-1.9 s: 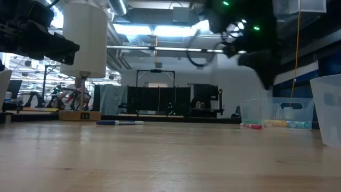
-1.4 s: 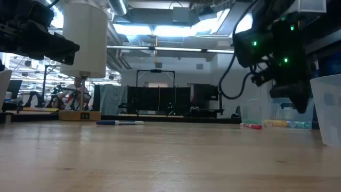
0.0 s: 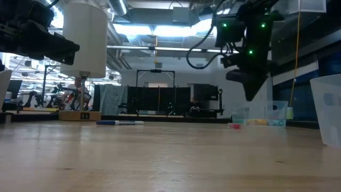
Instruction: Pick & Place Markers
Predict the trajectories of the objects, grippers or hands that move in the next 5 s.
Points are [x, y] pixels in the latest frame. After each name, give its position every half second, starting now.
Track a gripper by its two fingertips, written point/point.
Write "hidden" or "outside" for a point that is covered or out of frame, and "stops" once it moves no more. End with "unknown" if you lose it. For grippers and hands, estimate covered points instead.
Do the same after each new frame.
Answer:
red and white marker: [234, 126] [225, 126] [220, 125] [217, 125] [213, 125] [211, 124] [208, 122] [197, 109] [194, 93] [194, 76] [205, 60]
robot's right gripper: [249, 99]/[249, 99] [220, 113]/[229, 111] [214, 125]/[224, 124] [217, 129]/[224, 128] [219, 130]/[223, 130] [220, 131]/[221, 131] [215, 123]/[216, 123] [203, 111]/[204, 111] [198, 98]/[199, 98] [203, 78]/[204, 78] [216, 61]/[217, 62]

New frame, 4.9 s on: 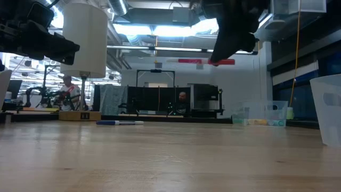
red and white marker: [201, 61] [220, 53] [276, 35] [323, 32] hidden hidden hidden hidden hidden hidden hidden
robot's right gripper: [213, 63]/[214, 64] [235, 53]/[235, 55] [294, 20]/[293, 25] outside outside outside outside outside outside outside outside

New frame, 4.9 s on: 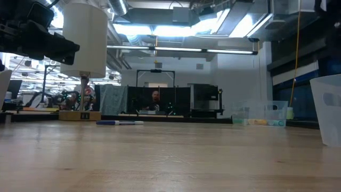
blue and white marker: [120, 123] [120, 123] [120, 123] [120, 123] [120, 123] [120, 123] [120, 123] [120, 123] [120, 123] [121, 119] [121, 115]
robot's left gripper: [78, 48]/[73, 46] [78, 48]/[73, 46] [79, 48]/[73, 46] [79, 48]/[73, 46] [81, 45]/[76, 41] [102, 61]/[99, 58] [116, 76]/[115, 75] [116, 102]/[119, 104] [115, 112]/[118, 114] [109, 126]/[111, 129] [108, 129]/[109, 129]
robot's right gripper: outside outside outside [215, 4]/[215, 4] [205, 29]/[205, 29] [201, 46]/[201, 46] [204, 60]/[204, 60] [205, 68]/[205, 68] [203, 67]/[203, 67] stops

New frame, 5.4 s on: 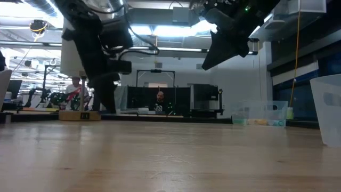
blue and white marker: [122, 112] [122, 78] [122, 44] [121, 27] [121, 23] [120, 19] [139, 27] [141, 26] [143, 27] [142, 28] [144, 29]
robot's left gripper: [115, 114]/[115, 114] [116, 79]/[117, 79] [117, 43]/[117, 42] [115, 27]/[115, 25] [110, 24]/[110, 23] [120, 23]/[119, 21] [140, 33]/[140, 32] [142, 32]/[142, 30] [143, 33]/[142, 32] [143, 37]/[142, 34] [143, 40]/[141, 32]
robot's right gripper: [204, 68]/[204, 68] [204, 67]/[204, 67] [201, 69]/[201, 70] [185, 61]/[186, 61] [157, 47]/[161, 53] [149, 24]/[153, 31] [148, 17]/[150, 25] [148, 17]/[150, 25] [147, 14]/[149, 18] stops

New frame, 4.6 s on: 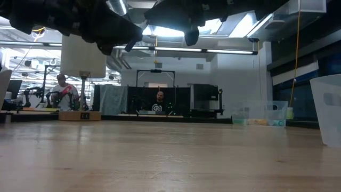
blue and white marker: [142, 28] [145, 29] [154, 28] [167, 25] [190, 19] [226, 11] [275, 5] [313, 8] [325, 15] [338, 21] [338, 24]
robot's left gripper: [143, 38]/[142, 34] [143, 41]/[141, 32] [134, 39]/[130, 29] [123, 21]/[118, 12] [109, 17]/[100, 6] [94, 15]/[78, 1] [90, 26]/[73, 13] [92, 31]/[78, 20] stops
robot's right gripper: [148, 16]/[148, 18] [148, 19]/[149, 22] [149, 22]/[150, 25] [164, 20]/[164, 23] [189, 6]/[190, 9] [218, 8]/[218, 12] [256, 8]/[256, 12] outside outside outside outside

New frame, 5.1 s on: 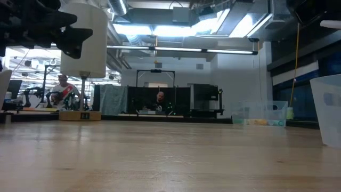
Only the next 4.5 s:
robot's left gripper: [92, 32]/[78, 20] [92, 32]/[78, 20] [92, 32]/[78, 20] [92, 32]/[78, 20] [92, 32]/[78, 20] [92, 32]/[78, 20] [92, 32]/[78, 20] [92, 32]/[78, 20] [92, 34]/[77, 22] [94, 41]/[81, 30]
robot's right gripper: outside outside outside outside outside outside outside outside outside/[321, 2] [297, 30]/[288, 34]

